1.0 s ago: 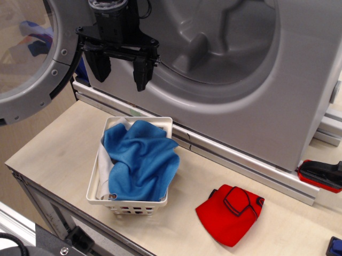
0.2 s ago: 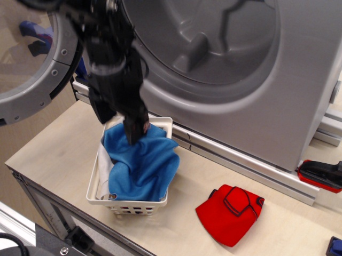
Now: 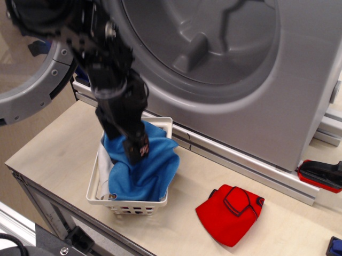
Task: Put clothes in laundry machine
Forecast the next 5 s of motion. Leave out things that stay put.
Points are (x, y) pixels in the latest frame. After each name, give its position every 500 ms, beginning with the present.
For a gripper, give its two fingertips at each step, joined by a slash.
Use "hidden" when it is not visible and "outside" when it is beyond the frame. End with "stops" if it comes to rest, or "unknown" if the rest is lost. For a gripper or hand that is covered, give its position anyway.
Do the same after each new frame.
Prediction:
blue cloth: (141, 162) (140, 169) (140, 172) (140, 158) (143, 119) (160, 76) (188, 45) (210, 33) (218, 35) (218, 46) (216, 47)
white cloth: (114, 161) (116, 172) (120, 176) (116, 164) (110, 128) (127, 95) (159, 66) (183, 53) (191, 58) (189, 69) (190, 73)
dark red cloth: (130, 199) (130, 199) (129, 195) (130, 182) (129, 146) (149, 109) (180, 77) (206, 62) (215, 65) (208, 76) hidden
black gripper: (112, 140)/(135, 164) (121, 162)/(141, 184) (129, 172)/(142, 185) (129, 159)/(139, 168) (126, 118)/(135, 125) (143, 81)/(152, 87) (171, 52)/(180, 56) (195, 38)/(204, 41) (206, 41)/(215, 44) (170, 40)/(204, 48) (143, 47)/(179, 57)

